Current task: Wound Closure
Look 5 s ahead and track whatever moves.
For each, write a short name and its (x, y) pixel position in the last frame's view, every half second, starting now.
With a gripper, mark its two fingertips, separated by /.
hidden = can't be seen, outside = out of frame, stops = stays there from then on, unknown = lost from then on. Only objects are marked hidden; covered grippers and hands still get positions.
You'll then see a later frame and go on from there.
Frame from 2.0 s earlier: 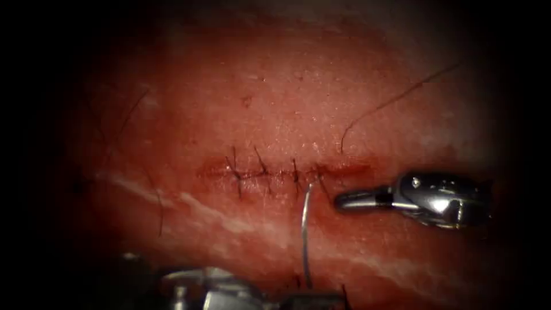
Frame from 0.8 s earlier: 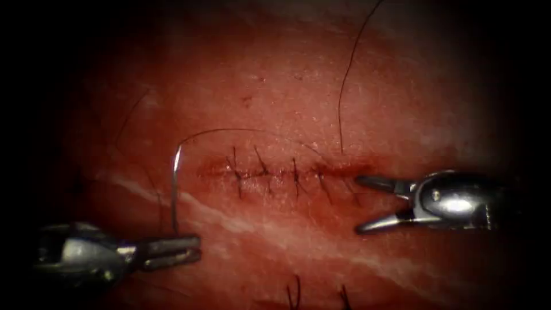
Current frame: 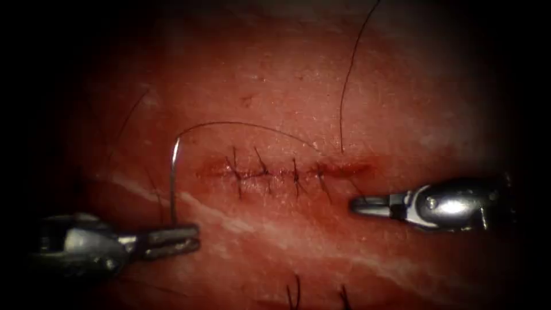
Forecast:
curved suture needle: (173, 188) (164, 165) (157, 159) (144, 154) (140, 150) (138, 150) (138, 150) (179, 159) (229, 171) (260, 178) (257, 182)
black suture thread: (315, 131) (331, 177) (293, 151) (288, 145) (279, 160) (279, 179) (275, 185) (277, 184) (282, 182) (284, 181) (279, 173)
left gripper: (198, 231)/(200, 245) (184, 201)/(186, 213) (177, 195)/(179, 206) (164, 188)/(166, 199) (160, 184)/(162, 195) (158, 183)/(160, 195) (158, 183)/(159, 195) (154, 170)/(160, 204) (149, 154)/(162, 215) (157, 148)/(170, 203) (171, 163)/(177, 187)
right gripper: (350, 202)/(351, 209) (328, 267)/(328, 275) (339, 219)/(334, 275) (344, 194)/(341, 232) (342, 236)/(341, 249) (325, 273)/(325, 282) (311, 290)/(311, 299) (328, 272)/(326, 298) (353, 246)/(348, 292) (367, 231)/(360, 288) (365, 232)/(359, 289)

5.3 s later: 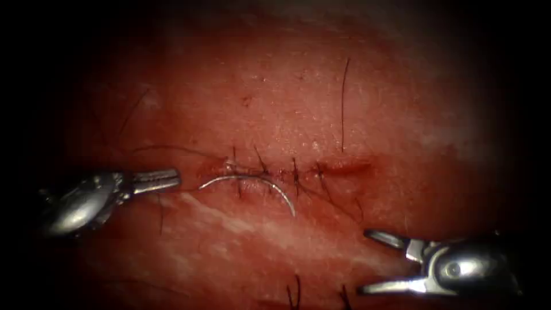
curved suture needle: (255, 184) (219, 158) (229, 146) (248, 128) (266, 136) (285, 145) (300, 138) (301, 135) (303, 141) (299, 153) (277, 149)
black suture thread: (275, 168) (289, 159) (331, 159) (347, 144) (354, 155) (360, 166) (360, 166) (360, 167) (363, 166) (364, 165) (351, 172)
left gripper: (177, 173)/(179, 183) (177, 152)/(179, 162) (234, 156)/(235, 164) (265, 141)/(267, 149) (270, 164)/(272, 171) (275, 187)/(276, 193) (270, 163)/(271, 174) (272, 163)/(273, 172) (280, 183)/(282, 191) (286, 201)/(288, 210) (287, 170)/(290, 182)
right gripper: (364, 232)/(358, 290) (424, 213)/(422, 257) (368, 168)/(368, 176) (319, 171)/(319, 183) (304, 152)/(298, 186) (289, 134)/(277, 188) (293, 154)/(282, 212) (294, 149)/(282, 211) (304, 127)/(289, 190) (314, 116)/(299, 173) (302, 146)/(290, 201)

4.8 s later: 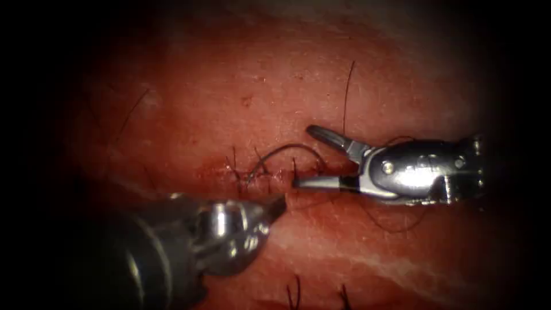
curved suture needle: (286, 152) (271, 142) (278, 130) (275, 140) (272, 150) (270, 157) (274, 158) (274, 158) (270, 132) (265, 88) (257, 27)
black suture thread: (358, 168) (344, 176) (343, 175) (345, 172) (346, 166) (347, 153) (346, 150) (343, 148) (331, 136) (329, 125) (339, 117)
left gripper: (283, 198)/(286, 208) (293, 139)/(296, 152) (302, 127)/(304, 140) (296, 144)/(299, 154) (294, 161)/(297, 170) (306, 177)/(309, 186) (318, 180)/(321, 188) (321, 174)/(324, 183) (285, 100)/(286, 109) (263, 55)/(263, 65) outside
right gripper: (307, 129)/(294, 183) (294, 166)/(286, 223) (290, 180)/(284, 241) (302, 171)/(299, 235) (319, 154)/(316, 217) (350, 108)/(336, 160) (346, 93)/(328, 139) (330, 88)/(311, 128) (335, 114)/(326, 134) (342, 148)/(338, 155) (350, 189)/(346, 195)

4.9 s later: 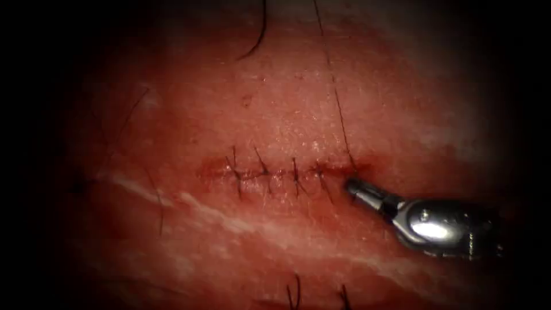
curved suture needle: (259, 31) (249, 9) hidden hidden hidden hidden hidden (224, 96) (253, 127) (248, 123) (244, 119)
black suture thread: (339, 116) (337, 121) (338, 131) (341, 142) (341, 148) (343, 149) (345, 151) (351, 153) (361, 165) stops
left gripper: outside outside outside outside outside outside (275, 68)/(275, 77) (306, 144)/(307, 154) (336, 191)/(337, 201) (331, 181)/(332, 189) (326, 171)/(327, 178)
right gripper: (349, 183)/(345, 189) (355, 213)/(351, 219) (354, 237)/(350, 243) (356, 268)/(353, 274) (352, 282)/(349, 288) (381, 270)/(378, 276) (410, 258)/(408, 263) (425, 211)/(427, 268) (362, 140)/(362, 149) (350, 151)/(352, 159) (338, 162)/(342, 169)

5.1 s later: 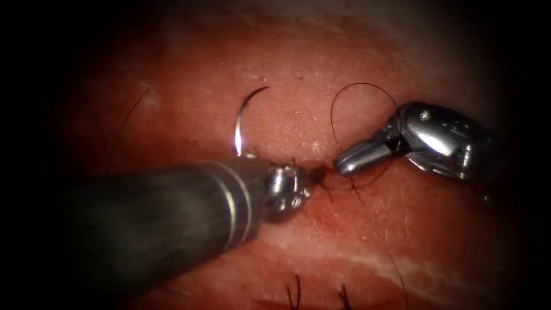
curved suture needle: (243, 118) (245, 118) (245, 118) (245, 118) (244, 119) (242, 120) (242, 131) (251, 181) (246, 215) (234, 251) (226, 264)
black suture thread: (363, 164) (366, 170) (368, 176) (368, 181) (365, 187) (359, 194) (356, 188) (346, 200) (353, 192) (351, 183) (350, 176)
left gripper: (325, 169)/(326, 176) (328, 164)/(330, 171) (331, 165)/(333, 172) (333, 168)/(334, 175) (330, 169)/(332, 176) (325, 170)/(326, 177) (303, 201)/(306, 209) (301, 277)/(302, 288) outside outside outside
right gripper: (336, 164)/(340, 171) (339, 204)/(356, 220) (342, 226)/(377, 250) (349, 236)/(394, 259) (362, 253)/(393, 266) (377, 273)/(383, 276) (371, 235)/(377, 239) (360, 171)/(364, 177) (351, 127)/(356, 135) (349, 108)/(353, 116) (337, 87)/(339, 95)

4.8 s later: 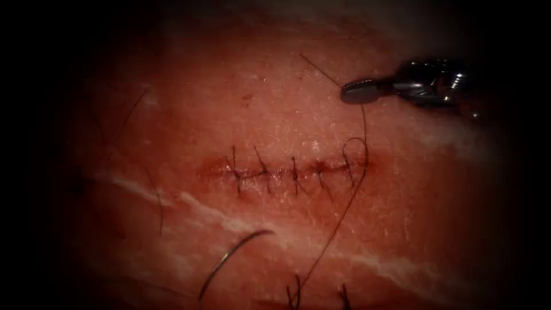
curved suture needle: (229, 256) (222, 276) (232, 293) hidden hidden (226, 302) (238, 223) (253, 150) (256, 166) (260, 183) (258, 189)
black suture thread: (352, 178) (346, 173) (343, 171) (340, 171) (343, 169) (344, 167) (349, 183) (353, 172) (358, 158) (364, 144) (366, 136)
left gripper: outside outside outside outside outside outside (221, 271)/(224, 279) (292, 157)/(294, 168) (309, 137)/(311, 146) (326, 117)/(327, 125) (332, 117)/(334, 126)
right gripper: (341, 90)/(343, 98) (332, 84)/(333, 91) (337, 63)/(337, 69) (339, 65)/(340, 72) (357, 65)/(358, 71) (375, 45)/(374, 68) (457, 82)/(456, 118) (411, 95)/(406, 144) (378, 95)/(375, 128) (345, 96)/(344, 113) (330, 85)/(328, 96)

